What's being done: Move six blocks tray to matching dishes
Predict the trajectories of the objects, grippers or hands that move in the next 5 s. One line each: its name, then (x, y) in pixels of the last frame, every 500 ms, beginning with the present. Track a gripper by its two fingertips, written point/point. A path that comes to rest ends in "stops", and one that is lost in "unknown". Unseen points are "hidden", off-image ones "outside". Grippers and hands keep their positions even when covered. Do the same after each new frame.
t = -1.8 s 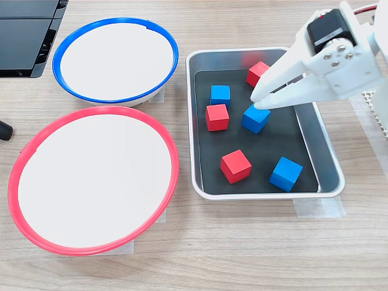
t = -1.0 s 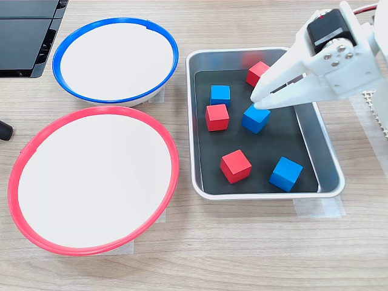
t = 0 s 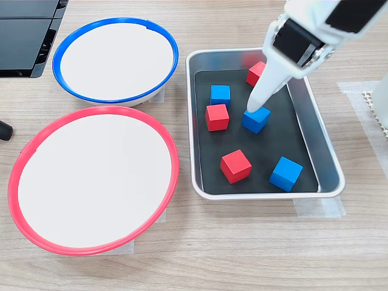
blue block: (256, 119) (205, 86) (154, 53) (99, 72) stops
red block: (217, 118) (217, 118) (217, 118) (217, 118) (217, 118) (210, 112) (139, 123) (105, 161) (90, 192) stops
blue block: (220, 97) (220, 97) (220, 97) (220, 97) (220, 97) hidden (225, 93) (225, 93) (225, 93) (219, 89) (202, 69)
gripper: (268, 96)/(253, 110) (243, 102)/(239, 108) (149, 55)/(141, 59) (171, 51)/(170, 52) (208, 98)/(210, 113) (218, 114)/(220, 121) (143, 95)/(139, 102) (140, 167)/(130, 187) (222, 54)/(222, 67) (228, 76)/(230, 95) (215, 68)/(214, 76)

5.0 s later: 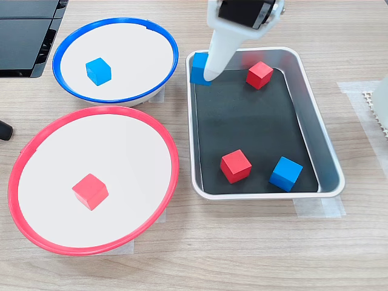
red block: (90, 192) (90, 192) (90, 192) (90, 192) (90, 192) (89, 191) (85, 188) stops
blue block: (202, 69) (138, 61) (128, 69) (120, 75) stops
red block: (236, 167) (236, 167) (236, 167) (238, 165) (219, 154) (131, 141) (117, 173) (109, 192) stops
blue block: (286, 174) (286, 174) (286, 174) (286, 174) (286, 174) (286, 174) (286, 174) (286, 174) (275, 164) (193, 91) (139, 75)
gripper: (215, 68)/(214, 76) (147, 62)/(139, 73) (201, 65)/(201, 65) (241, 148)/(213, 166) (251, 154)/(244, 160) (134, 155)/(122, 159) (204, 132)/(201, 135) (279, 129)/(272, 150) (287, 157)/(280, 180) (231, 110)/(226, 117) (140, 58)/(133, 66)

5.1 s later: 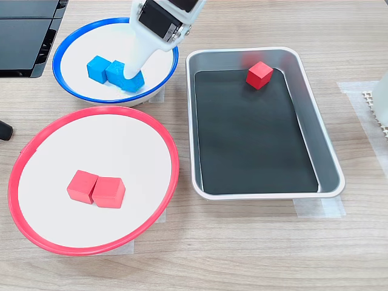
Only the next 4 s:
red block: (259, 75) (259, 75) (259, 75) (259, 75) (166, 128) (130, 159) (131, 177) (131, 180) (131, 180)
gripper: (141, 60)/(129, 76) (229, 48)/(230, 51) (254, 62)/(273, 77) (251, 70)/(264, 81) (196, 101)/(198, 111) (112, 163)/(96, 182) (178, 54)/(178, 54) (249, 92)/(249, 92) (261, 98)/(261, 98)

